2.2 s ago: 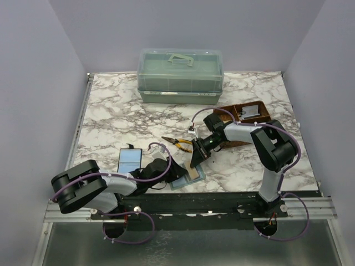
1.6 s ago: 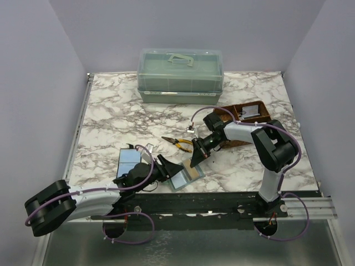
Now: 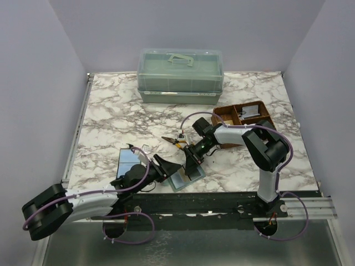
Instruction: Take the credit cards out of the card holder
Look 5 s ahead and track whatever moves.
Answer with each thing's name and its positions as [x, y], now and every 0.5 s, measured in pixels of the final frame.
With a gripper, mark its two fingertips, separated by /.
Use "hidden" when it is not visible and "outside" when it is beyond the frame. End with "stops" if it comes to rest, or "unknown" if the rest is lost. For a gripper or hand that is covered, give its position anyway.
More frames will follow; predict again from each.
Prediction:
light blue card holder: [186, 177] [187, 177] [187, 177] [187, 176] [187, 176] [187, 176] [186, 174] [185, 172] [185, 167] [185, 163] [184, 159]
gold credit card: [184, 175] [183, 176] [181, 178] [181, 177] [181, 176] [181, 175] [181, 173] [181, 170] [182, 166] [183, 163] [185, 159]
dark grey credit card: [194, 173] [194, 173] [194, 173] [194, 173] [194, 173] [194, 173] [193, 171] [191, 169] [191, 165] [191, 161] [191, 157]
robot's left gripper: [177, 169]/[181, 165] [172, 175]/[178, 169] [175, 176]/[178, 173] [171, 177]/[176, 173] [165, 182]/[173, 175] [170, 179]/[175, 173] [171, 176]/[174, 173] [175, 168]/[175, 168] [176, 162]/[176, 162] [177, 158]/[177, 158] [179, 158]/[179, 158]
robot's right gripper: [185, 174]/[186, 173] [186, 174]/[186, 174] [185, 175]/[187, 174] [185, 174]/[187, 174] [186, 174]/[187, 173] [186, 174]/[187, 173] [186, 174]/[187, 173] [186, 171]/[188, 170] [187, 164]/[187, 164] [189, 160]/[188, 160] [188, 158]/[188, 158]

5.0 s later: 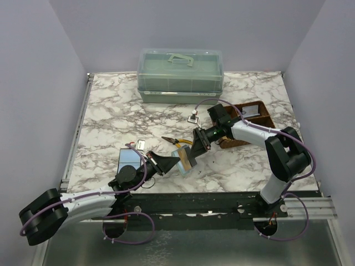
light blue card holder: [184, 159] [185, 158] [187, 157] [187, 157] [182, 162] [183, 166] [183, 169] [181, 170] stops
gold credit card: [185, 158] [186, 157] [187, 156] [190, 151] [195, 143] [216, 125] [227, 123] stops
dark grey credit card: [191, 157] [192, 155] [195, 153] [196, 154] [190, 159] [188, 164] [187, 166] [186, 167] stops
robot's left gripper: [179, 158]/[179, 158] [180, 156]/[180, 156] [180, 155]/[180, 155] [175, 155]/[175, 155] [174, 160]/[174, 160] [175, 164]/[175, 164] [171, 168]/[171, 168] [166, 173]/[166, 173] [161, 173]/[165, 171] [154, 166]/[164, 161] [170, 168]/[178, 164]
robot's right gripper: [188, 158]/[188, 158] [189, 159]/[188, 160] [191, 157]/[191, 158] [196, 152]/[196, 152] [197, 148]/[197, 148] [222, 126]/[222, 126] [234, 123]/[234, 123] [233, 126]/[235, 126] [232, 120]/[236, 118] [205, 151]/[205, 146] [193, 160]/[194, 158]

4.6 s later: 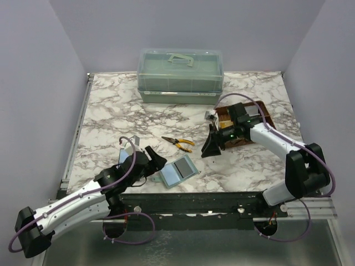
robot's left gripper: [155, 165]/[166, 160] [171, 168]/[179, 164] [175, 168]/[182, 164] [175, 170]/[181, 166] [174, 171]/[179, 168] stops
robot's right gripper: [202, 155]/[202, 150] [192, 161]/[193, 159] [187, 166]/[190, 164] [186, 166]/[190, 165] [186, 168]/[189, 167] [184, 167]/[186, 167] [185, 164]/[188, 163] [184, 166]/[187, 165] [184, 166]/[185, 166] [183, 168]/[184, 168] [183, 170]/[184, 170]

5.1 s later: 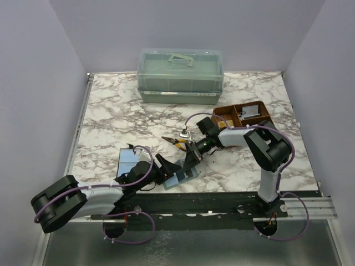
robot's left gripper: [173, 173]/[180, 167] [172, 173]/[179, 166] [172, 173]/[179, 166] [173, 173]/[179, 166] [171, 173]/[175, 169] [170, 174]/[172, 172] [171, 173]/[171, 173] [172, 173]/[173, 173] [170, 172]/[173, 170] [169, 176]/[171, 174] [176, 173]/[178, 172]
robot's right gripper: [183, 171]/[184, 171] [182, 173]/[183, 173] [182, 174]/[182, 174] [182, 173]/[182, 173] [187, 170]/[187, 170] [187, 167]/[188, 167] [186, 165]/[186, 164] [179, 167]/[180, 167] stops

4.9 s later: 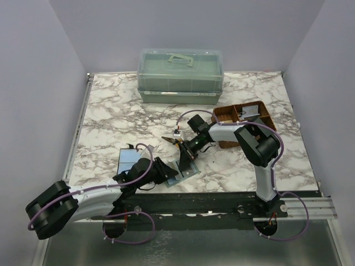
light blue card holder: [181, 173] [181, 173] [181, 173] [183, 171] [185, 169] [186, 168] stops
gold credit card: [228, 126] [228, 126] [228, 126] [228, 130] [228, 133] stops
dark grey credit card: [187, 170] [187, 170] [187, 170] [189, 168] [191, 167] [192, 167] stops
gold credit card: hidden hidden [174, 172] [176, 169] [178, 167] [179, 167] stops
robot's left gripper: [176, 173]/[178, 172] [176, 171]/[180, 168] [174, 173]/[177, 171] [177, 169]/[178, 168] [177, 169]/[178, 168] [179, 167]/[179, 167] [180, 167]/[184, 165] [182, 169]/[185, 168] [180, 167]/[184, 165] [179, 166]/[181, 165] [178, 165]/[180, 164]
robot's right gripper: [179, 169]/[180, 169] [179, 170]/[180, 169] [179, 169]/[180, 169] [180, 167]/[181, 166] [182, 165]/[182, 164] [183, 163]/[184, 162] [184, 159]/[185, 158] [186, 159]/[186, 159] [187, 158]/[188, 158] [188, 155]/[189, 154] [188, 155]/[189, 155]

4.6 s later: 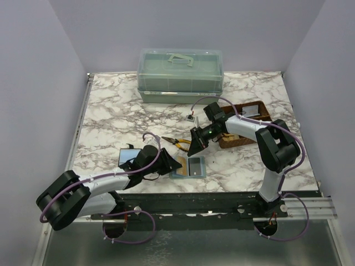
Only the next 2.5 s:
robot's left gripper: [179, 166]/[181, 165] [178, 165]/[180, 164] [178, 163]/[182, 161] [178, 164]/[184, 160] [186, 166]/[189, 163] [187, 164]/[191, 161]
robot's right gripper: [188, 155]/[189, 154] [188, 155]/[189, 155] [188, 157]/[189, 157] [188, 164]/[188, 164] [188, 164]/[188, 164] [192, 161]/[192, 161]

